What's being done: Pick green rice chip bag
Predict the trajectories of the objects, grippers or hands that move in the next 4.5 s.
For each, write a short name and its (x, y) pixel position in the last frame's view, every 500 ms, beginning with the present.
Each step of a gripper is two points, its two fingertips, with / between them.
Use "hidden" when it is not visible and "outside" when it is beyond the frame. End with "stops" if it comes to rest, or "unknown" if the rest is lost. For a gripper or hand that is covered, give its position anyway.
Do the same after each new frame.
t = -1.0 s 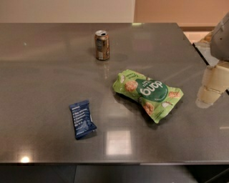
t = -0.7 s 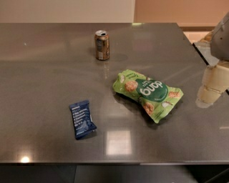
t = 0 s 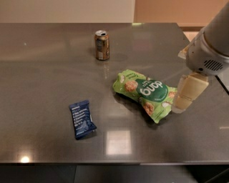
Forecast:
green rice chip bag: (148, 94) (148, 94) (148, 94) (147, 92) (146, 90) (145, 85) (145, 76) (150, 58) (157, 35) (159, 24)
robot gripper with tan fingers: (177, 112)/(179, 56) (154, 113)/(163, 69) (140, 111)/(150, 79) (139, 108)/(147, 85) (138, 105)/(144, 90) (137, 100)/(143, 91) (139, 90)/(143, 83) (144, 74)/(148, 67) (152, 54)/(156, 47) (153, 45)/(157, 38)

